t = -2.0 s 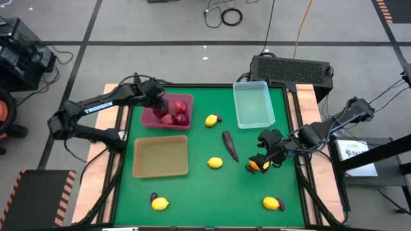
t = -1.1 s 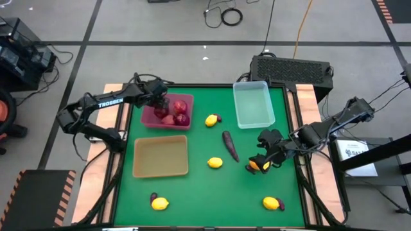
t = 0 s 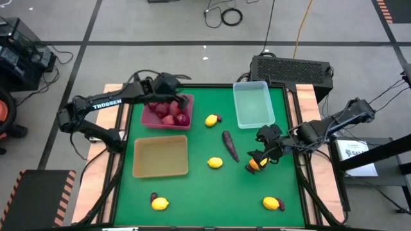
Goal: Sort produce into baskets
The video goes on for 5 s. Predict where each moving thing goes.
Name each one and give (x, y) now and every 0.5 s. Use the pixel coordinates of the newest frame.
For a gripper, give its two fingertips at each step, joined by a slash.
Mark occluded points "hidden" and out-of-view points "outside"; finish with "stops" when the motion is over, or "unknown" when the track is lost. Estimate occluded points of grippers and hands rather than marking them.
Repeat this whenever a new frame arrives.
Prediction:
large purple eggplant: (230, 146) (230, 146) (230, 146) (230, 146) (230, 146) (230, 146) (228, 146) (226, 143) (216, 139) (186, 137) (164, 139)
robot's left gripper: (179, 93)/(190, 101) (205, 120)/(211, 134) (223, 137)/(224, 154) (233, 137)/(229, 153) (233, 132)/(227, 147) (231, 135)/(224, 147) (225, 136)/(221, 146) (223, 138)/(221, 145) (211, 132)/(210, 139) (177, 133)/(177, 141) (154, 141)/(157, 148)
robot's right gripper: (248, 153)/(255, 140) (247, 152)/(255, 140) (246, 152)/(254, 140) (247, 154)/(255, 142) (248, 157)/(256, 147) (246, 159)/(255, 148) (246, 159)/(254, 148) (246, 159)/(254, 147) (244, 156)/(252, 144) (239, 150)/(247, 138) (232, 136)/(240, 125)

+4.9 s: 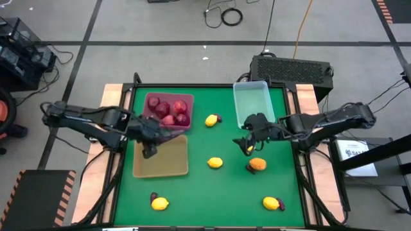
large purple eggplant: (166, 136) (159, 151) (157, 154) (157, 158) stops
robot's left gripper: (157, 138)/(159, 145) (151, 151)/(154, 157) (148, 151)/(150, 158) (149, 150)/(153, 160) (170, 143)/(173, 153) (169, 175)/(169, 186) (152, 191)/(161, 197) (143, 203)/(156, 204) (146, 193)/(158, 194) (146, 193)/(158, 194) (149, 195)/(158, 196)
robot's right gripper: (233, 140)/(241, 128) (232, 130)/(240, 118) (232, 130)/(240, 118) (232, 130)/(240, 118) (232, 129)/(240, 117) (232, 138)/(239, 125) (229, 147)/(234, 133) (232, 161)/(234, 146) (226, 163)/(229, 149) stops

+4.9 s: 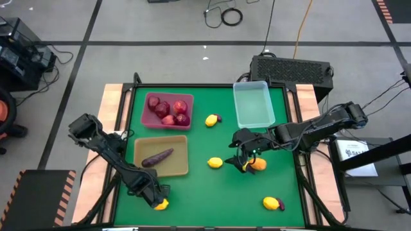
robot's left gripper: (149, 196)/(158, 196) (151, 194)/(155, 194) (149, 184)/(153, 185) (165, 154)/(168, 155) (168, 143)/(170, 145) (183, 143)/(187, 149) (190, 139)/(194, 146) (196, 142)/(199, 149) (199, 144)/(203, 151) (200, 145)/(203, 151) (199, 149)/(203, 155)
robot's right gripper: (225, 161)/(229, 148) (224, 160)/(228, 146) (224, 158)/(228, 145) (223, 156)/(227, 143) (226, 160)/(232, 149) (237, 167)/(245, 156) (240, 177)/(245, 163) (239, 177)/(245, 163) (240, 175)/(247, 163) (246, 173)/(251, 163) (247, 172)/(249, 167)

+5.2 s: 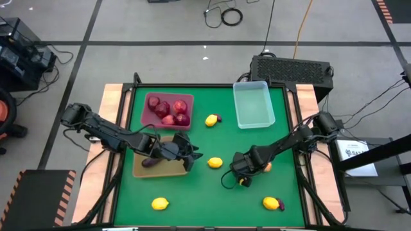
robot's left gripper: (199, 149)/(203, 155) (194, 153)/(196, 159) (170, 139)/(174, 144) (161, 135)/(166, 142) (164, 134)/(168, 140) (175, 135)/(180, 140) (184, 140)/(190, 143) stops
robot's right gripper: (246, 169)/(247, 166) (223, 163)/(224, 160) (187, 151)/(187, 148) (175, 156)/(176, 153) (176, 157)/(178, 148) (204, 132)/(207, 123) (218, 122)/(222, 114) (218, 121)/(221, 113) (218, 125)/(222, 118) (221, 117)/(222, 114) (218, 120)/(219, 118)

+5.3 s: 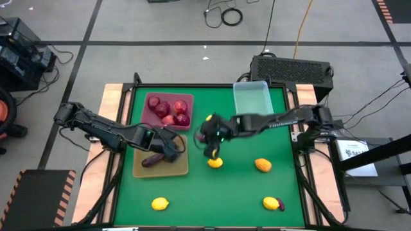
small purple eggplant: (200, 137) (175, 164) stops
small purple eggplant: (281, 204) (281, 204) (281, 204) (281, 204) (281, 204) hidden hidden hidden hidden (202, 157) (187, 156)
robot's left gripper: (174, 140)/(179, 146) (159, 137)/(164, 144) (147, 130)/(153, 136) (163, 134)/(169, 139) (182, 133)/(187, 140) (183, 133)/(187, 140) (183, 133)/(187, 140) (185, 132)/(190, 139) (187, 133)/(193, 139) (186, 134)/(191, 139) (155, 128)/(160, 135)
robot's right gripper: (201, 140)/(202, 138) (175, 167)/(176, 164) (178, 167)/(180, 162) (205, 175)/(208, 167) (266, 203)/(272, 193) (277, 215)/(287, 205) (279, 209)/(288, 199) (284, 205)/(285, 204) (277, 200)/(277, 199) (217, 168)/(217, 166) (184, 156)/(184, 155)

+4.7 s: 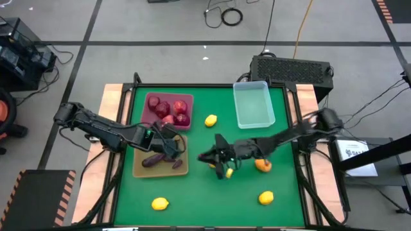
small purple eggplant: (202, 157) (178, 155) (170, 163) stops
yellow lemon: (215, 162) (215, 162) (215, 162) (215, 162) hidden hidden hidden hidden (216, 161) (224, 145) (241, 107)
robot's left gripper: (176, 133)/(180, 140) (151, 126)/(156, 132) (149, 127)/(155, 134) (174, 134)/(179, 140) (211, 155)/(213, 164) (225, 160)/(226, 172) (222, 157)/(224, 171) (218, 155)/(220, 169) (217, 155)/(219, 168) (226, 150)/(228, 157) (242, 106)/(247, 112)
robot's right gripper: (198, 158)/(199, 157) (175, 157)/(175, 154) (177, 158)/(179, 148) (228, 152)/(229, 140) (253, 169)/(257, 160) (260, 172)/(263, 163) (260, 174)/(264, 165) (258, 173)/(262, 164) stops

